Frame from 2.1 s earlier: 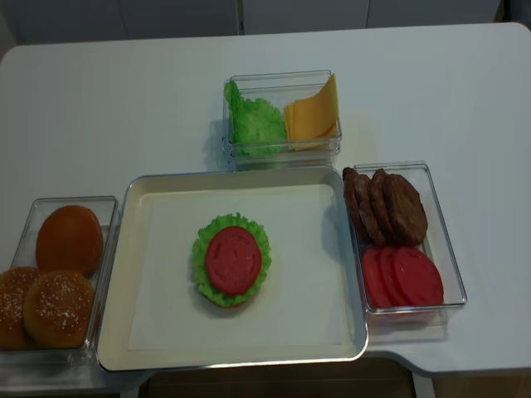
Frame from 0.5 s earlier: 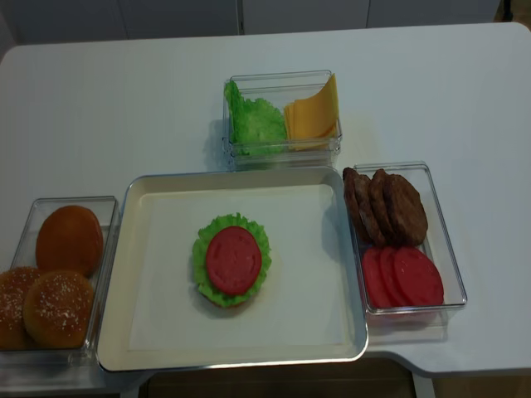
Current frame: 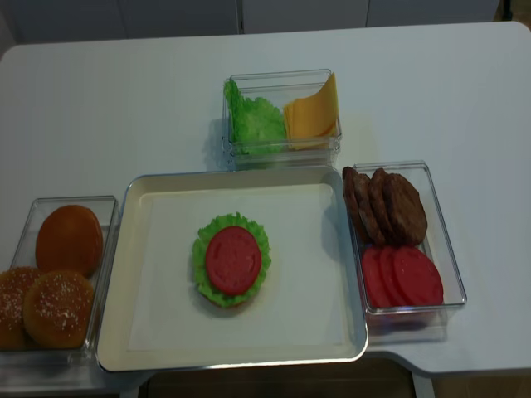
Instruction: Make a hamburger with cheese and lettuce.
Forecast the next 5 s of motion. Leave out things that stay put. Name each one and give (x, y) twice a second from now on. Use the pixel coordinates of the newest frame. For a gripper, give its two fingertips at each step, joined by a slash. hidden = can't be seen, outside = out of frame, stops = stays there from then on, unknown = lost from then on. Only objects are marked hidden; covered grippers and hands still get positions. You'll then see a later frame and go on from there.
black robot gripper: outside outside (435, 82)/(440, 60) (375, 108)/(390, 92) (328, 159)/(356, 149) (324, 178)/(355, 169) (328, 184)/(358, 175) (331, 190)/(360, 182) (335, 191)/(358, 185) (339, 189)/(352, 185) (342, 185)/(349, 183)

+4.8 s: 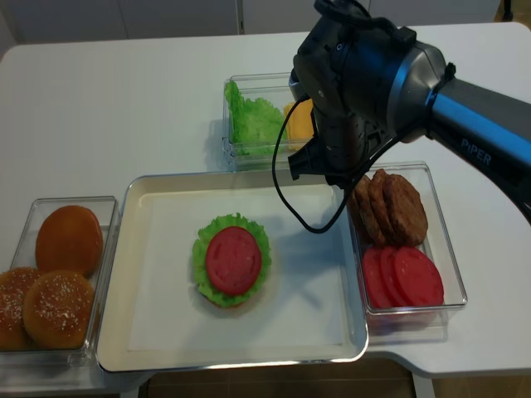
black robot gripper: (342, 188)/(349, 186) (343, 181)/(349, 179) (340, 180)/(354, 176) (336, 188)/(360, 180) (338, 189)/(358, 182) (341, 188)/(354, 183) (344, 187)/(351, 184) (344, 181)/(350, 179) (339, 183)/(355, 178) (335, 189)/(362, 181) (341, 185)/(360, 179)

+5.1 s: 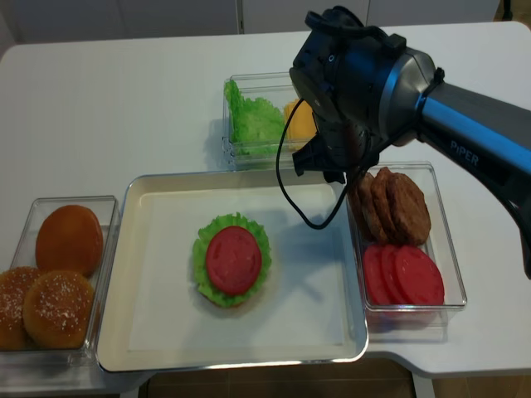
brown burger patty: (358, 204) (358, 203) (359, 200) (361, 190) (363, 177) (373, 157) (360, 167) (314, 198) (285, 207) (256, 217) (248, 228)
black robot gripper: (343, 184)/(359, 179) (346, 183)/(357, 180) (348, 179)/(357, 177) (349, 167)/(360, 164) (353, 150)/(365, 148) (362, 131)/(375, 128) (347, 141)/(360, 138) (298, 178)/(312, 172) (268, 192)/(280, 184) (237, 205)/(249, 196) (227, 219)/(238, 210)

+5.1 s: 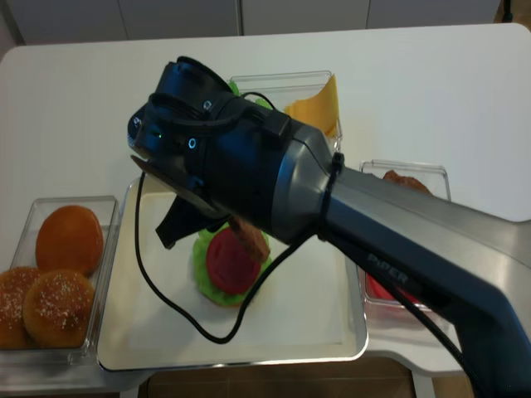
brown burger patty: (247, 231) (244, 234) (243, 238) (233, 237) (230, 240) (228, 248) (227, 252) (227, 248) (227, 253) stops
black robot gripper: (226, 223)/(236, 213) (222, 227)/(233, 217) (220, 232)/(231, 222) (211, 234)/(221, 223) (209, 238)/(219, 226) (207, 246)/(217, 234) (207, 249)/(217, 238) (207, 244)/(217, 232) (207, 249)/(217, 237) stops

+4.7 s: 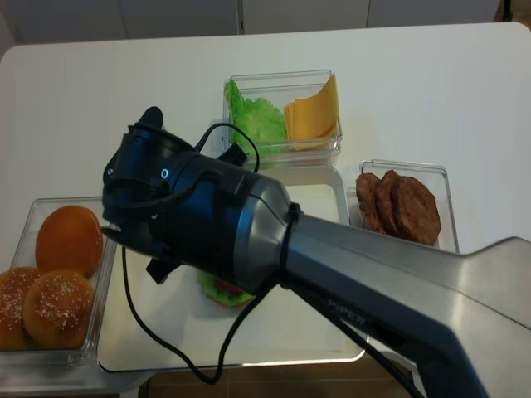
brown burger patty: (227, 253) (227, 253) (227, 254) (229, 260) (230, 265) stops
black robot gripper: (207, 251)/(217, 240) (206, 252)/(216, 241) (204, 255)/(215, 243) (200, 264)/(221, 238) (204, 260)/(232, 227) (223, 229)/(252, 201) (313, 139)/(342, 127) (416, 90)/(448, 88) (485, 122)/(506, 122) outside outside

